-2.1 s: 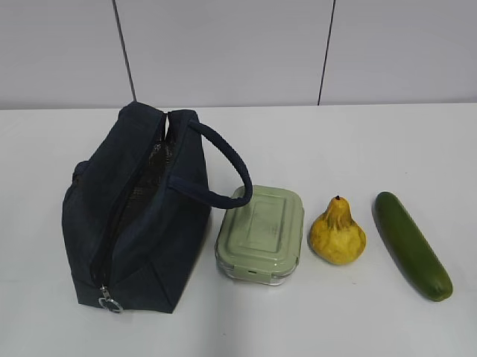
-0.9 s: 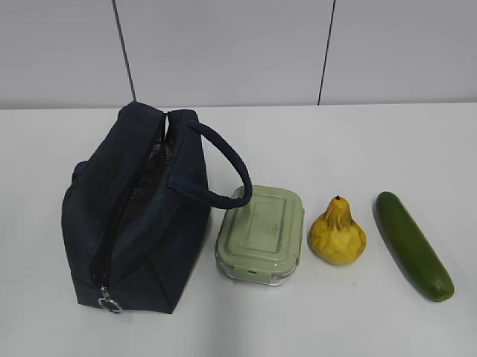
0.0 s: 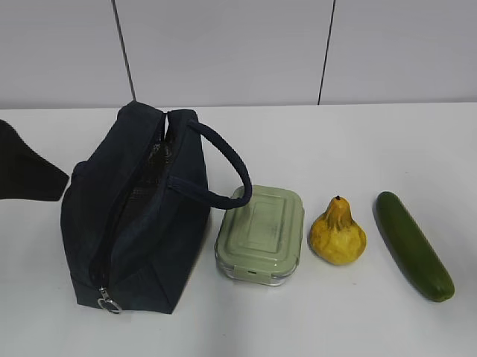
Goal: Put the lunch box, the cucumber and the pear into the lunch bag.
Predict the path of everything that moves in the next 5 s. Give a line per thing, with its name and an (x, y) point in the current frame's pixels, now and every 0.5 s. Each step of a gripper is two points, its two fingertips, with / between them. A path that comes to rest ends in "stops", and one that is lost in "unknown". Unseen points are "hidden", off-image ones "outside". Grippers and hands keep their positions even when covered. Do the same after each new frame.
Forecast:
green cucumber: (413, 246) (413, 246) (413, 246) (413, 246) (413, 246) (413, 246) (375, 166) (217, 116) (142, 117) (161, 158) (165, 167)
robot's left gripper: (30, 178)/(55, 186) (72, 195)/(97, 204) (94, 201)/(95, 202) (96, 200)/(96, 200) (97, 196)/(97, 196) stops
robot's right gripper: outside outside (474, 227)/outside (424, 219)/(460, 215) (395, 230)/(434, 224) (388, 253)/(421, 248) (363, 181)/(390, 179) (141, 73)/(174, 84) (120, 135)/(150, 139) (130, 172)/(167, 168) (175, 126)/(213, 116)

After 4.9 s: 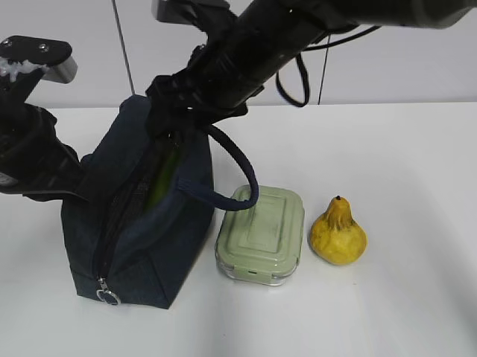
yellow pear: (338, 234) (338, 234) (338, 234) (338, 234) (247, 140) (145, 124) (168, 190) hidden hidden hidden hidden
pale green lunch box: (260, 235) (260, 235) (260, 235) (260, 235) (260, 235) (260, 235) (260, 235) (260, 235) (260, 235) (259, 235) (257, 225)
robot's right gripper: (146, 137)/(184, 129) (283, 153)/(316, 141) (322, 203)/(353, 191) (325, 225)/(342, 218) (289, 122)/(303, 120) (142, 108)/(156, 107) (163, 181)/(181, 174) (216, 127)/(246, 124) (283, 196)/(308, 212) (269, 226)/(294, 246) (265, 234)/(279, 247)

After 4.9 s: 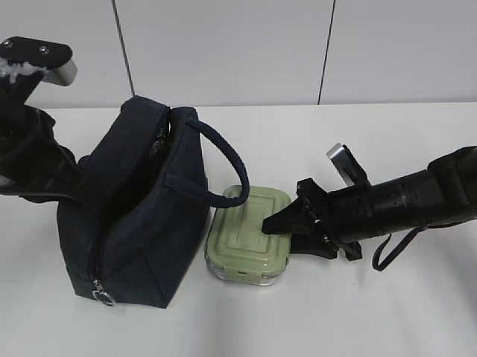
dark blue lunch bag: (136, 205) (136, 205) (136, 205) (136, 205) (139, 206) (142, 206) (144, 206) (142, 206) (140, 205) (153, 191) (217, 194)
pale green lunch box: (249, 235) (298, 172) (268, 80) (153, 74) (152, 116) (150, 157) (148, 193) (144, 197) (140, 201) (153, 186) (210, 188)
robot's left gripper: (92, 195)/(92, 195) (92, 195)/(92, 195) (92, 196)/(92, 196) (92, 196)/(92, 196) (92, 196)/(92, 196) (93, 195)/(93, 195) (93, 195)/(93, 195) (93, 195)/(93, 195) (93, 195)/(93, 195) (101, 182)/(101, 182) (159, 169)/(159, 169)
robot's right gripper: (265, 234)/(279, 248) (311, 182)/(324, 194) (286, 66)/(298, 82) (173, 71)/(192, 85) (207, 155)/(227, 160) (157, 179)/(180, 181) (139, 175)/(170, 171) (175, 127)/(205, 120) (174, 171)/(202, 165) (205, 142)/(206, 142) (279, 167)/(279, 167)

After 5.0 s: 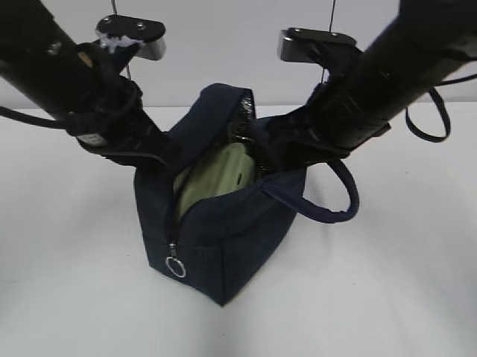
dark blue lunch bag: (222, 195) (234, 200) (238, 202) (238, 202) (238, 202) (238, 202) (238, 202) (239, 204) (242, 206) stops
pale green lunch box: (215, 189) (229, 195) (232, 199) (232, 199) (232, 199) (232, 199) (232, 199) hidden hidden hidden hidden
robot's left gripper: (166, 168)/(166, 168) (175, 163)/(195, 172) (117, 129)/(145, 143) (64, 174)/(92, 192) (54, 186)/(79, 205) (55, 188)/(79, 204) (56, 188)/(79, 204) (58, 183)/(76, 194) (75, 200)/(93, 213) (134, 207)/(148, 223) (148, 192)/(160, 212)
robot's right gripper: (283, 167)/(283, 167) (266, 155)/(295, 148) (224, 146)/(264, 127) (166, 312)/(198, 277) (177, 327)/(206, 302) (165, 306)/(193, 287) (181, 296)/(181, 296) (171, 281)/(172, 281) (194, 211)/(195, 211) (201, 207)/(202, 206) (200, 208)/(201, 208)

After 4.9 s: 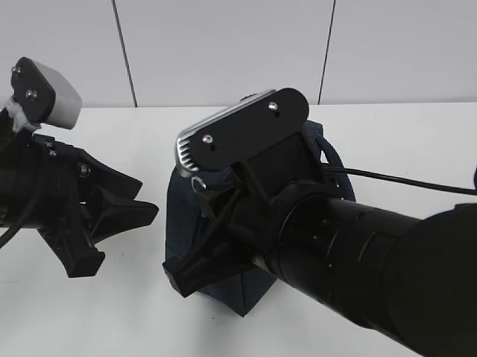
dark blue lunch bag: (242, 207) (242, 207) (243, 208) (244, 208) (245, 204) (246, 210) (245, 216) (245, 221) (246, 218) stops
robot's left gripper: (149, 196)/(161, 215) (168, 222)/(177, 242) (188, 214)/(197, 233) (198, 224)/(198, 225) (200, 220)/(200, 221) (196, 237)/(196, 238) (194, 243)/(194, 244) (191, 241)/(191, 242) (147, 225)/(161, 246) (15, 232)/(36, 248) outside
robot's right gripper: (200, 208)/(201, 208) (201, 208)/(201, 208) (198, 213)/(198, 213) (206, 190)/(206, 190) (230, 119)/(231, 119) (269, 93)/(269, 93) (300, 99)/(300, 99) (301, 143)/(301, 143) (299, 93)/(320, 100) (374, 138)/(399, 135) (429, 219)/(459, 209)

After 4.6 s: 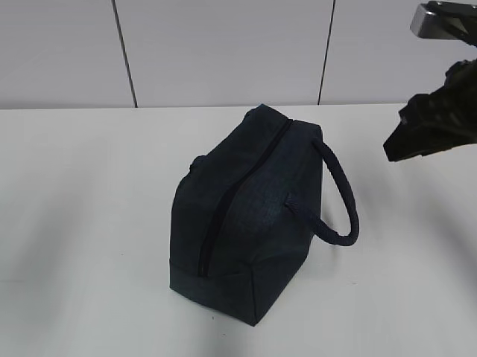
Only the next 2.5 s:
robot's right gripper: (387, 156)/(413, 150) (468, 251)/outside outside stops

